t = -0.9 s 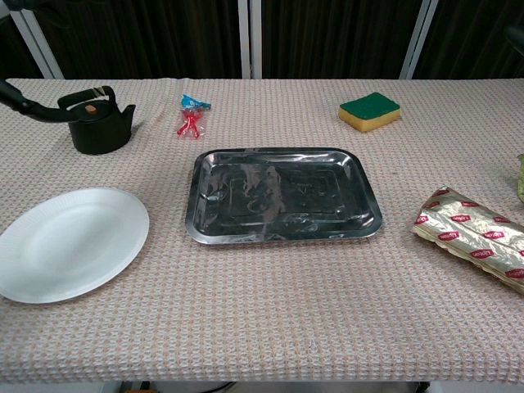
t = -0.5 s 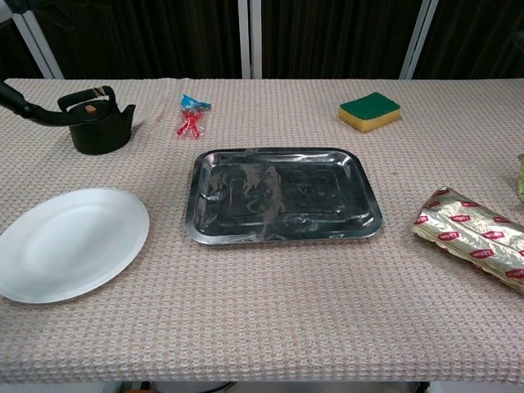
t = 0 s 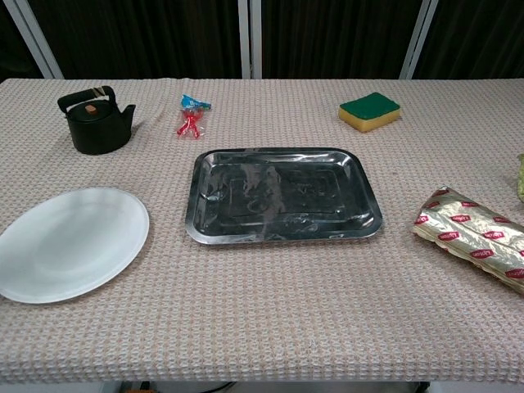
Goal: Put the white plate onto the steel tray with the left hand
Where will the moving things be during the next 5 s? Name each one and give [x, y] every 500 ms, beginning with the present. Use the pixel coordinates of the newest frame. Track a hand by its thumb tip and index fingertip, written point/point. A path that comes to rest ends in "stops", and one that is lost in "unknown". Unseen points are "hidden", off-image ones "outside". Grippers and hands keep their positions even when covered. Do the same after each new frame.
white plate: [70, 245] [70, 245] [70, 245] [74, 243] [88, 233] [89, 227] [87, 213] [83, 197] [110, 166] [220, 147] [288, 166]
left robot hand: outside outside outside [4, 279]/[46, 195] [22, 272]/[70, 199] [24, 261]/[65, 214] [27, 255]/[36, 230] [26, 244]/[15, 233] [47, 213]/[37, 202] [151, 180]/[144, 170] [228, 185]/[224, 175]

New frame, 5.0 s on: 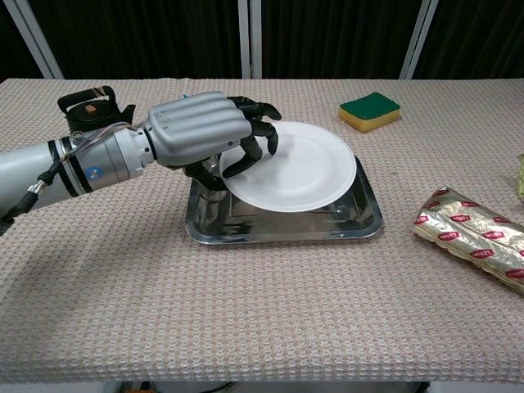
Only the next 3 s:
white plate: [288, 166] [293, 184] [288, 187] [284, 190] stops
left robot hand: [228, 185]/[224, 175] [236, 198]/[232, 190] [232, 200]/[228, 191] [226, 201]/[255, 176] [216, 192]/[284, 147] [108, 163]/[166, 90] outside

